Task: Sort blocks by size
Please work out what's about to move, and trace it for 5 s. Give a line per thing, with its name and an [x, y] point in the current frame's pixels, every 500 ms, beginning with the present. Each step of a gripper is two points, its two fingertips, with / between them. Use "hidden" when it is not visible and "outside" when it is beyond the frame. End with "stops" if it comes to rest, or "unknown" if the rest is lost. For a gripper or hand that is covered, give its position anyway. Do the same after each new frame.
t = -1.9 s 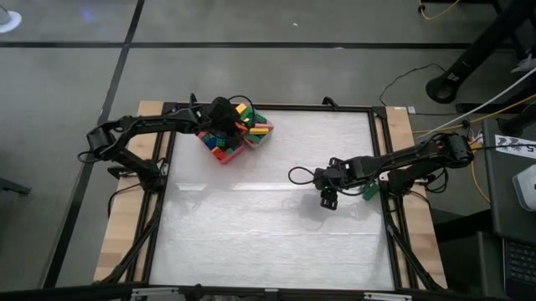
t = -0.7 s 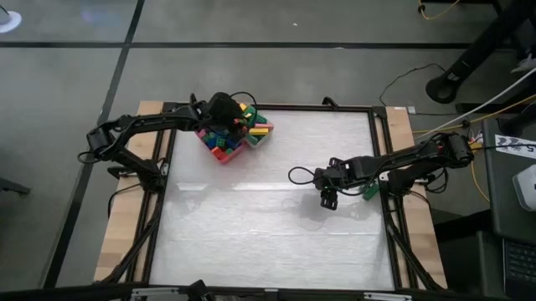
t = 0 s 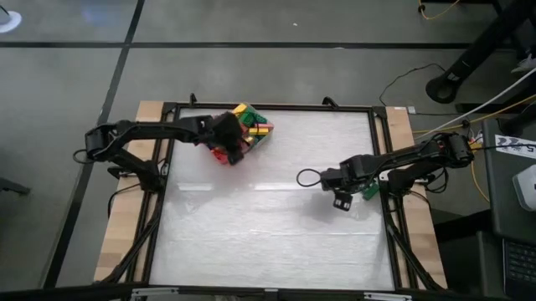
green toy brick: [367, 188] [367, 188] [367, 188] hidden hidden hidden hidden [310, 187] stops
robot's left gripper: [237, 140]/[241, 148] [250, 150]/[253, 159] stops
robot's right gripper: [340, 196]/[344, 184] [363, 184]/[368, 172] [367, 182]/[369, 175] [369, 185]/[369, 184] [357, 189]/[357, 188] [307, 187]/[307, 187] [340, 183]/[340, 183] [368, 193]/[368, 193] [372, 196]/[372, 196] [356, 197]/[356, 197] [317, 201]/[317, 200]

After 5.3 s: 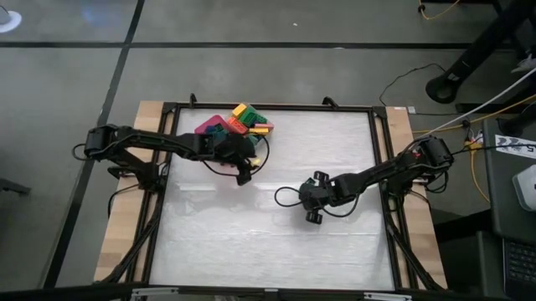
green toy brick: [310, 186] [308, 185] [307, 185] [307, 186] [305, 190] [303, 191] [303, 191] [303, 187] [299, 168] [279, 131] [263, 118]
robot's left gripper: [255, 157]/[258, 166] [280, 180]/[281, 190] [297, 182]/[298, 192] [306, 184]/[308, 193] [302, 184]/[305, 192] [298, 187]/[301, 196] [297, 188]/[298, 194] [298, 184]/[300, 190] [301, 167]/[303, 173] [281, 128]/[284, 134] [261, 116]/[265, 122]
robot's right gripper: [306, 199]/[306, 199] [309, 192]/[309, 192] [320, 183]/[320, 183] [319, 176]/[319, 176] [314, 186]/[314, 186] [310, 192]/[310, 191] [309, 190]/[309, 190] [311, 188]/[311, 188] [314, 188]/[314, 188] stops

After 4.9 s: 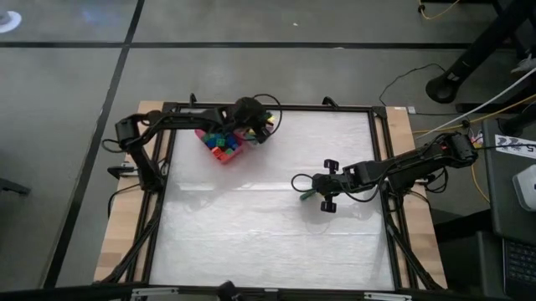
green toy brick: [265, 117] [259, 122] [256, 122] [254, 122] [253, 123] [253, 123] hidden hidden [252, 123] stops
robot's left gripper: [264, 116]/[267, 122] [256, 120]/[260, 125] [254, 121]/[258, 126] [251, 123]/[255, 128] [250, 126]/[254, 131] [249, 124]/[255, 132] [266, 129]/[271, 136] [300, 184]/[301, 193] [304, 192]/[306, 201] [302, 190]/[305, 199] [305, 190]/[306, 192]
robot's right gripper: [316, 188]/[316, 188] [316, 186]/[316, 186] [316, 186]/[316, 186] [316, 186]/[316, 186] [315, 186]/[315, 186] [315, 186]/[315, 186] [315, 186]/[315, 186] [317, 186]/[317, 186] [327, 174]/[327, 174] [339, 165]/[339, 165] [338, 164]/[338, 164]

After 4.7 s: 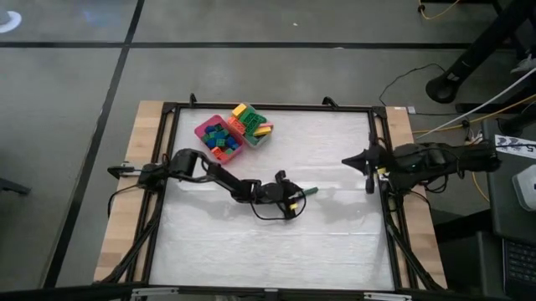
green toy brick: [309, 192] [314, 185] [288, 157] [261, 129] [245, 120] stops
robot's left gripper: [303, 191]/[305, 197] [308, 185]/[309, 187] [284, 139]/[285, 141] [251, 110]/[252, 112] [237, 112]/[239, 114] [239, 116]/[240, 118] [239, 115]/[241, 119] [236, 110]/[239, 114] [221, 137]/[223, 141] [226, 161]/[227, 166] [221, 163]/[221, 168]

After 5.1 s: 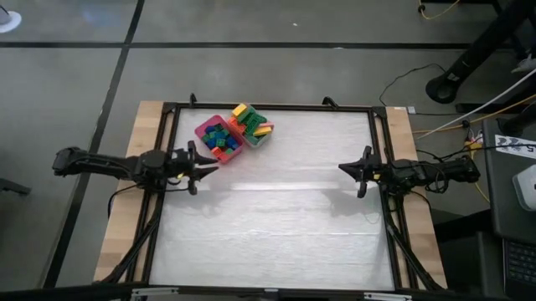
robot's right gripper: [338, 166]/[338, 166] [338, 170]/[338, 170] [338, 170]/[338, 170] [338, 170]/[338, 170] [338, 178]/[338, 178] stops

